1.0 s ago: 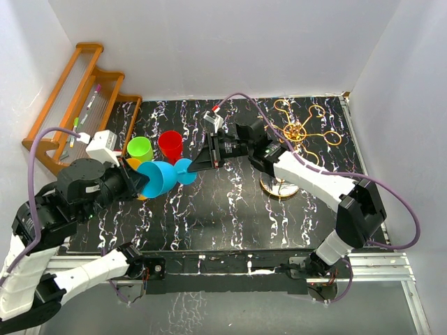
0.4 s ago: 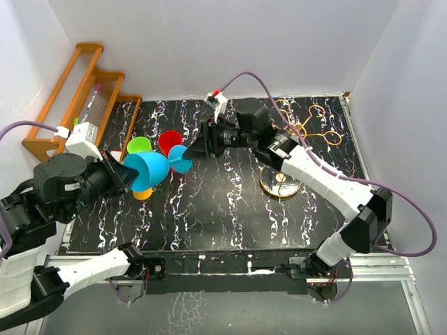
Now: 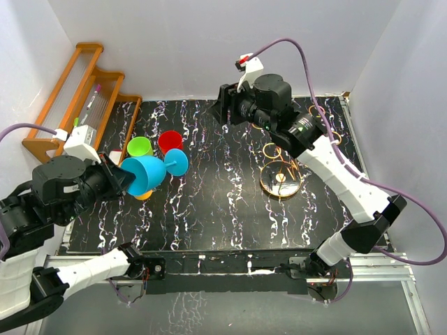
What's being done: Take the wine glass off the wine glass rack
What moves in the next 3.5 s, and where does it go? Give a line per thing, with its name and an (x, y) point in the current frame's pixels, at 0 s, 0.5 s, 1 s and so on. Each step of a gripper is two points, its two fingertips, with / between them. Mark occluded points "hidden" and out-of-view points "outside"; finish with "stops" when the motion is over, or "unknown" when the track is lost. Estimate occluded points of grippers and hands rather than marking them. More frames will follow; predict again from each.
blue plastic wine glass: (152, 172) (177, 170) (179, 166) (175, 169) (172, 173) (170, 177) stops
robot's left gripper: (133, 174)/(134, 174) (160, 170)/(161, 170) (160, 166)/(161, 165) (156, 174)/(158, 174) (148, 174)/(162, 173) (130, 139)/(152, 136) (144, 131)/(165, 132) unknown
robot's right gripper: (210, 110)/(224, 105) (239, 106)/(254, 102) (260, 107)/(276, 104) (266, 109)/(283, 106) (267, 111)/(283, 108) (254, 120)/(275, 114) (247, 137)/(267, 127) unknown

